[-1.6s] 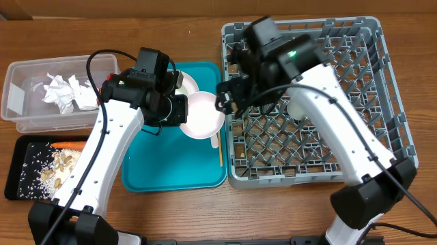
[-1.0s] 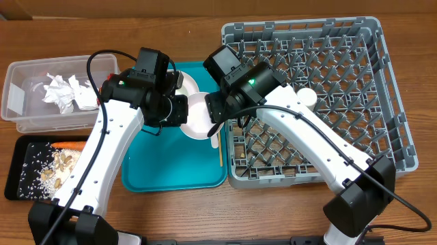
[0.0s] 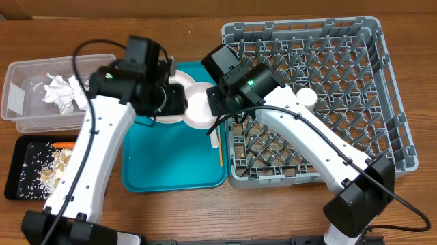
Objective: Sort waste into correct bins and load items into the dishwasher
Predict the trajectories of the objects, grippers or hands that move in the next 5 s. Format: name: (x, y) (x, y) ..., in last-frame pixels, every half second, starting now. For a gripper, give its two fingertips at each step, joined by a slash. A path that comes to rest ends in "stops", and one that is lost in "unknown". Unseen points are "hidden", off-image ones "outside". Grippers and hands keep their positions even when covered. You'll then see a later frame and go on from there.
pink bowl: (201, 105) (243, 51) (278, 10) (290, 23) (301, 37) (304, 49) (295, 51) (290, 53) (284, 67) stops
robot's left gripper: (171, 110)/(187, 108) (136, 82)/(172, 75) (131, 82)/(168, 75) stops
robot's right gripper: (223, 102)/(223, 102) (250, 51)/(251, 51) outside (322, 20)/(322, 20) (318, 35)/(318, 35) (301, 39)/(305, 34) (292, 41)/(307, 24) (275, 44)/(289, 27) (270, 45)/(283, 29) (303, 46)/(337, 30) (366, 66)/(386, 73)

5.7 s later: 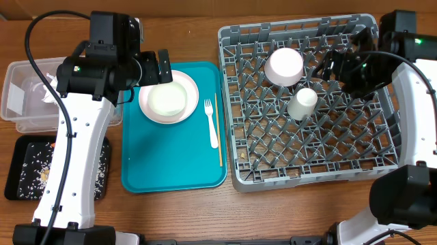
pale green bowl: (168, 98) (168, 98) (168, 98) (174, 96) (175, 92) (193, 86) (207, 84) (208, 82) (212, 78) (217, 74) (244, 57)
robot's left gripper: (131, 72)/(168, 66) (133, 76)/(158, 72) (147, 99)/(166, 97) (153, 109)/(164, 107) (157, 99)/(157, 99) (161, 79)/(161, 79) (187, 87)/(187, 87) (190, 85)/(191, 85) (192, 82)/(193, 82) (188, 80)/(199, 81) (146, 32)/(179, 26)
robot's right gripper: (312, 77)/(341, 89) (308, 80)/(337, 92) (311, 82)/(341, 93) (311, 82)/(341, 94) (311, 80)/(341, 91) (278, 82)/(303, 87) (230, 85)/(258, 82) (221, 77)/(244, 75) (226, 76)/(229, 76) (230, 75)/(230, 75) (246, 65)/(246, 64)

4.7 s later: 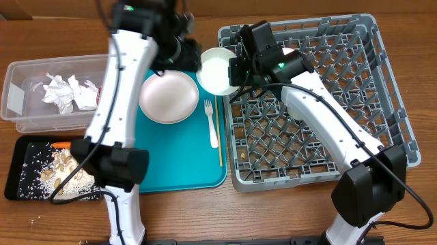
pale green bowl: (219, 71) (265, 45) (328, 32) (319, 39) (277, 61) (294, 64) (338, 57) (316, 61) (287, 74) (260, 91) (256, 94)
robot's left gripper: (175, 65)/(199, 65) (137, 29)/(170, 21) (128, 29)/(163, 22) stops
robot's right gripper: (236, 71)/(237, 71) (289, 46)/(289, 46) (376, 35)/(376, 35) (321, 40)/(321, 40) (293, 74)/(293, 74) (295, 77)/(295, 77) (361, 55)/(361, 55) (333, 54)/(333, 54) (290, 72)/(290, 71) (276, 87)/(276, 87) (268, 102)/(287, 89)

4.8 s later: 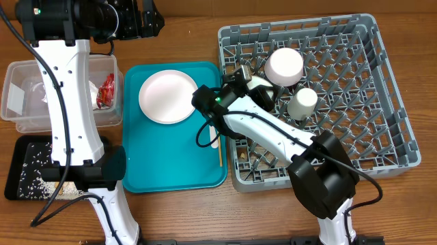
pale green bowl: (257, 92) (254, 97) (249, 108) (248, 111) hidden (244, 120) stops
robot's left gripper: (127, 29)/(163, 22) (127, 29)/(163, 22) (127, 29)/(163, 22) (127, 29)/(163, 22) (127, 29)/(163, 22) (127, 29)/(163, 22) (127, 29)/(163, 22) (127, 29)/(163, 22) (127, 29)/(163, 22) (116, 47)/(144, 39) (124, 70)/(151, 63)
robot's right gripper: (272, 95)/(278, 91) (274, 103)/(292, 86) (265, 118)/(288, 99) (251, 134)/(280, 117) (232, 124)/(265, 112) (255, 94)/(293, 92) (273, 95)/(310, 99) stops

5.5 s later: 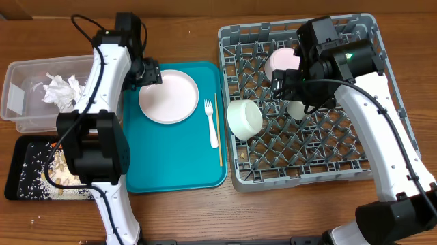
pink plate: (169, 97) (169, 97) (174, 95) (189, 88) (205, 80) (220, 73) (239, 81) (247, 82) (260, 71) (299, 49) (329, 41)
robot's left gripper: (132, 87)/(156, 82) (137, 101)/(159, 97) (147, 100)/(148, 100) (144, 86)/(144, 86) (141, 63)/(141, 63) (186, 69)/(186, 69) (212, 76)/(212, 76) (212, 76)/(212, 76) (199, 70)/(231, 71) (180, 62)/(213, 60) (181, 63)/(214, 60)
robot's right gripper: (273, 96)/(310, 99) (273, 96)/(310, 99) (273, 96)/(310, 99) (273, 96)/(310, 99) (273, 96)/(310, 99) (266, 82)/(301, 87) (264, 79)/(292, 83) (275, 82)/(278, 82) (292, 71)/(292, 71) (346, 38)/(346, 38) (372, 21)/(372, 21)

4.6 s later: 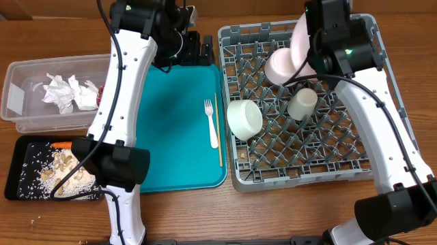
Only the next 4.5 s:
pink plate: (307, 45) (335, 39) (337, 52) (335, 56) (334, 58) stops
robot's left gripper: (180, 62)/(213, 60) (181, 63)/(214, 60) (181, 63)/(214, 60) (181, 63)/(214, 60) (181, 63)/(214, 60) (181, 63)/(214, 60) (182, 59)/(215, 57) (113, 45)/(145, 32) (60, 61)/(89, 39) (60, 61)/(88, 39)
robot's right gripper: (352, 34)/(352, 34) (374, 18)/(374, 18) (362, 25)/(362, 25) (358, 35)/(358, 35) (353, 39)/(355, 38) (327, 46)/(349, 30) (282, 49)/(305, 33) (231, 69)/(252, 55) (185, 103)/(202, 99) (181, 124)/(195, 120)

